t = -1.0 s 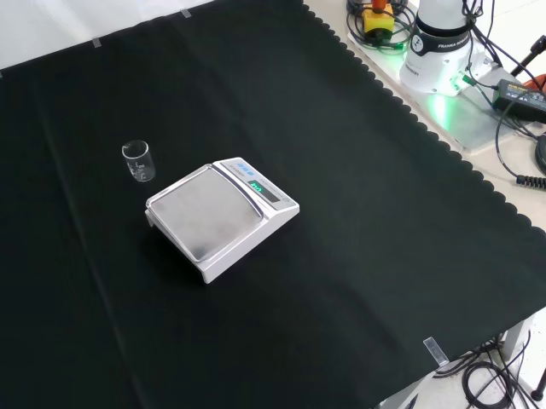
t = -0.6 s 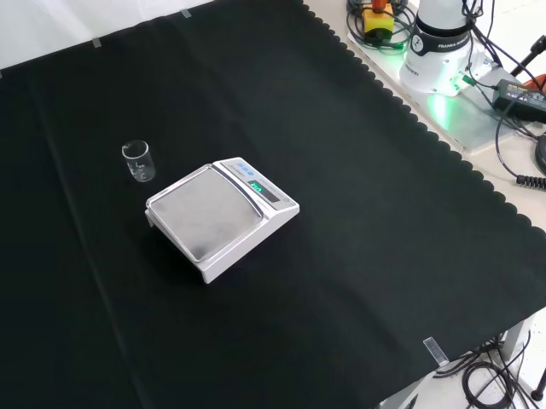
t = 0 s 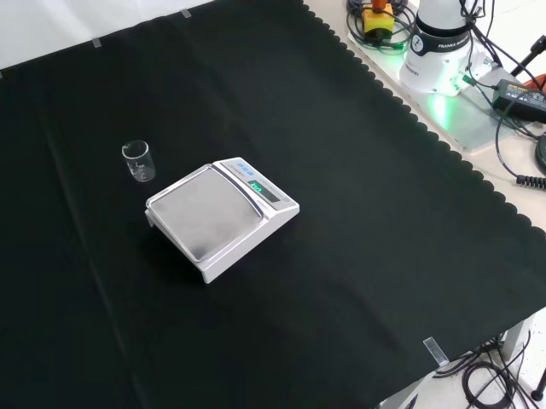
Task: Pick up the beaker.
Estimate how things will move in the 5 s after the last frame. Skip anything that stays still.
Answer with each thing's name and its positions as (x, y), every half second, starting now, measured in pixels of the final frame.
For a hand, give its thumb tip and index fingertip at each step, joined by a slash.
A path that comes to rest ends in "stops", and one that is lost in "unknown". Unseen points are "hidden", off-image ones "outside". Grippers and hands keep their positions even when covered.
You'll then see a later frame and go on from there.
five-fingered robot hand: outside outside (195, 39)/(120, 15) (175, 90)/(103, 74) (164, 116)/(97, 103) (159, 135)/(94, 124) (157, 148)/(98, 139) (155, 162)/(102, 154) (158, 170)/(107, 163) (160, 173)/(114, 166) (160, 168)/(120, 160)

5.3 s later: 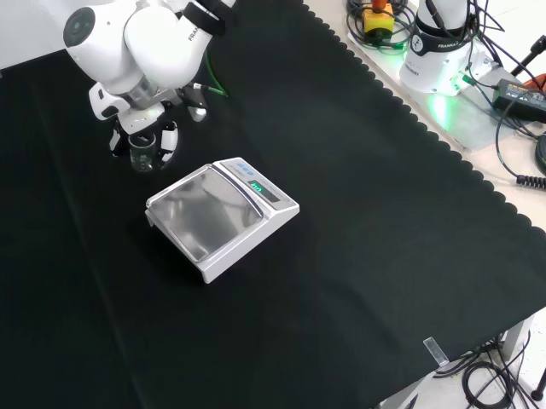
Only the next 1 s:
small clear glass beaker: (143, 151) (142, 139) (140, 128)
five-fingered robot hand: (160, 165)/(125, 157) (159, 155)/(122, 146) (158, 144)/(119, 135)

